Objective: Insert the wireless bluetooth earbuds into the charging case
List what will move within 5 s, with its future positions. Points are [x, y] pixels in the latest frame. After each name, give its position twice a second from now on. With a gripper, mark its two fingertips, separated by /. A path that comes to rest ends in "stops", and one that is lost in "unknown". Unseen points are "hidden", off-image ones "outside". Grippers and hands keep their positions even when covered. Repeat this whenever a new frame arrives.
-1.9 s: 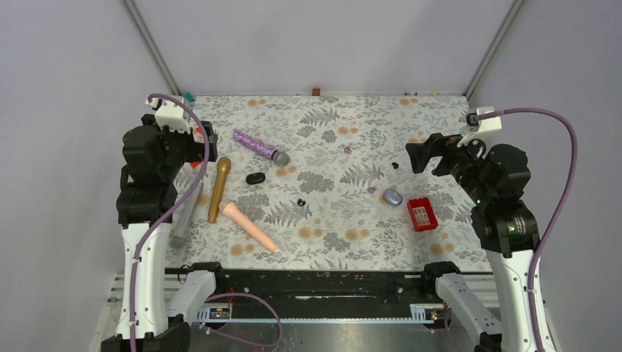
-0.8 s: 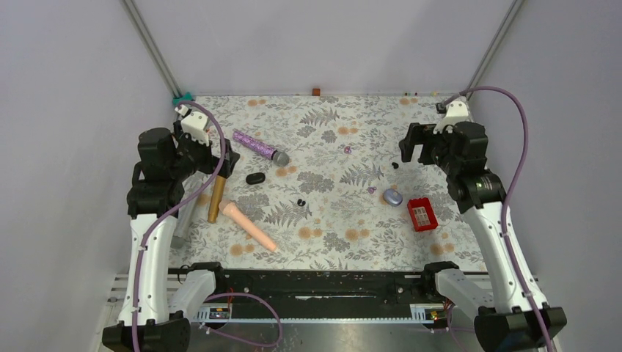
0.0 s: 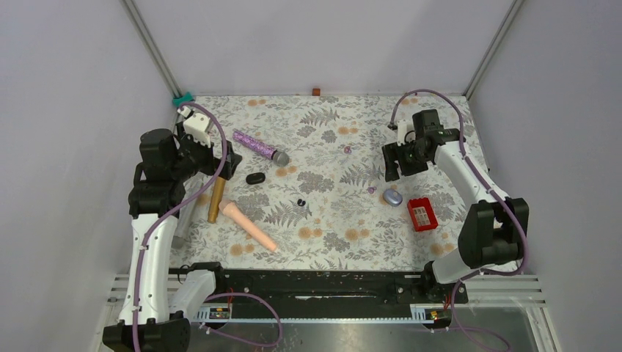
lavender earbud charging case: [393, 197] [393, 197] [393, 197] [393, 197] [393, 197] hidden hidden hidden hidden hidden [335, 193]
robot's right gripper: [386, 180]/[404, 174] [391, 193]/[403, 184] [391, 205]/[401, 193] [390, 204]/[399, 192] [391, 204]/[398, 194] [369, 197]/[373, 184] [338, 201]/[340, 187] [336, 205]/[337, 191] [338, 209]/[340, 187] [344, 203]/[345, 180] [350, 183]/[359, 161]

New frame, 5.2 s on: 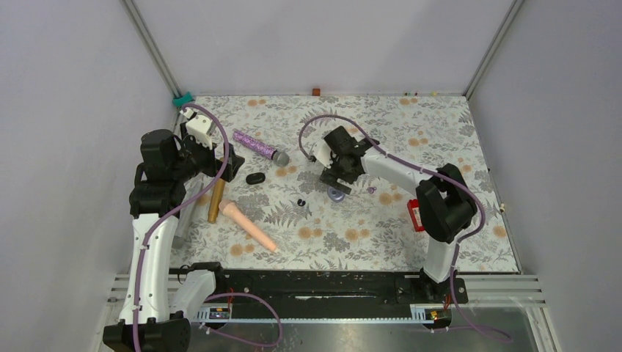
lavender earbud charging case: [335, 193] [335, 193] [335, 193] [335, 194] [331, 196] [327, 195] [324, 192] [326, 187] [327, 180] stops
robot's left gripper: [216, 145]/[244, 158] [216, 145]/[243, 158] [216, 145]/[244, 158] [217, 145]/[244, 158] [217, 145]/[244, 158] [218, 145]/[245, 158] [244, 145]/[266, 159] [279, 156]/[293, 166] [303, 158]/[311, 163] [318, 170]/[320, 175] [323, 180]/[323, 184]
robot's right gripper: [345, 188]/[354, 167] [336, 189]/[346, 178] [337, 192]/[348, 184] [336, 195]/[347, 190] [332, 197]/[339, 194] [327, 195]/[332, 193] [326, 192]/[330, 190] [328, 187]/[332, 184] [329, 179]/[333, 177] stops

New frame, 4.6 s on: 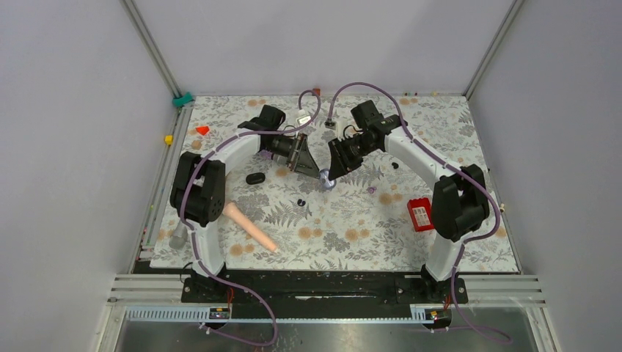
lavender earbud charging case: [328, 179] [327, 179] [326, 179] [326, 180] [321, 168] [315, 152] [323, 155] stops
robot's left gripper: [320, 171]/[321, 176] [323, 181]/[323, 185] [324, 183]/[324, 186] [324, 184]/[324, 186] [315, 162]/[315, 166] [315, 157]/[316, 160] [324, 158]/[326, 161] stops
robot's right gripper: [330, 178]/[334, 176] [330, 178]/[334, 176] [328, 179]/[332, 177] [328, 180]/[332, 178] [340, 158]/[350, 149] [338, 164]/[342, 149] [334, 156]/[337, 146] [332, 153]/[332, 146] [327, 162]/[327, 156] stops

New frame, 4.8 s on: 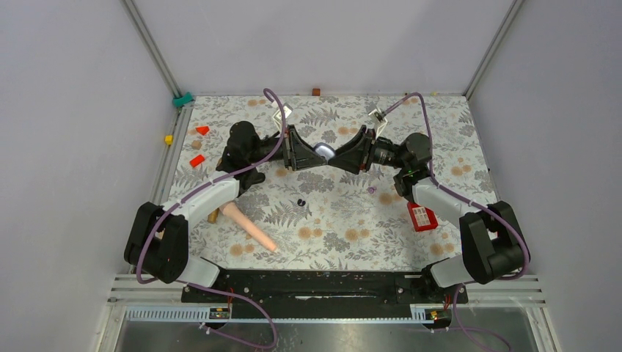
lavender earbud charging case: [325, 152] [326, 154] [327, 157] [327, 163] [328, 167] [329, 162] stops
robot's left gripper: [325, 157]/[326, 159] [324, 159]/[327, 164] [324, 164]/[326, 171] [327, 171]/[328, 176] [327, 170]/[328, 177] [327, 169]/[328, 176] [325, 164]/[326, 172] stops
robot's right gripper: [328, 161]/[329, 156] [331, 163]/[331, 158] [333, 164]/[333, 159] [332, 169]/[332, 164] [333, 176]/[333, 171] [335, 165]/[336, 161] stops

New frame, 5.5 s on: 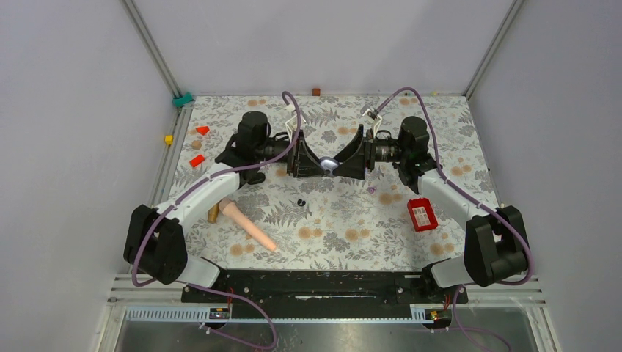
lavender earbud charging case: [329, 166] [323, 176] [321, 181] stops
robot's left gripper: [326, 168]/[327, 172] [318, 178]/[318, 183] [317, 183]/[317, 188] [317, 184]/[318, 189] stops
robot's right gripper: [333, 172]/[333, 160] [332, 175]/[335, 161] [325, 184]/[328, 168] [324, 184]/[329, 168] [328, 179]/[336, 162] [338, 161]/[350, 147] [355, 145]/[375, 139] [371, 176]/[387, 171] [374, 187]/[387, 184] [363, 199]/[380, 195] [356, 195]/[375, 192]

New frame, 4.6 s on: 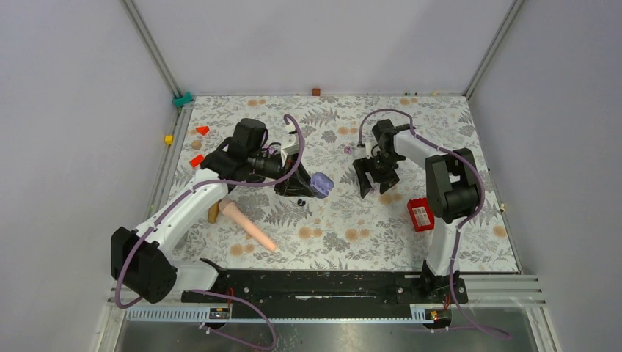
robot's right gripper: [362, 197]/[380, 193] [355, 193]/[373, 190] [342, 184]/[360, 182] [356, 184]/[371, 174] [356, 197]/[368, 185] [357, 198]/[368, 187] [360, 197]/[368, 188] [363, 197]/[370, 190] [367, 193]/[372, 187] [369, 188]/[373, 183] [371, 184]/[375, 180]

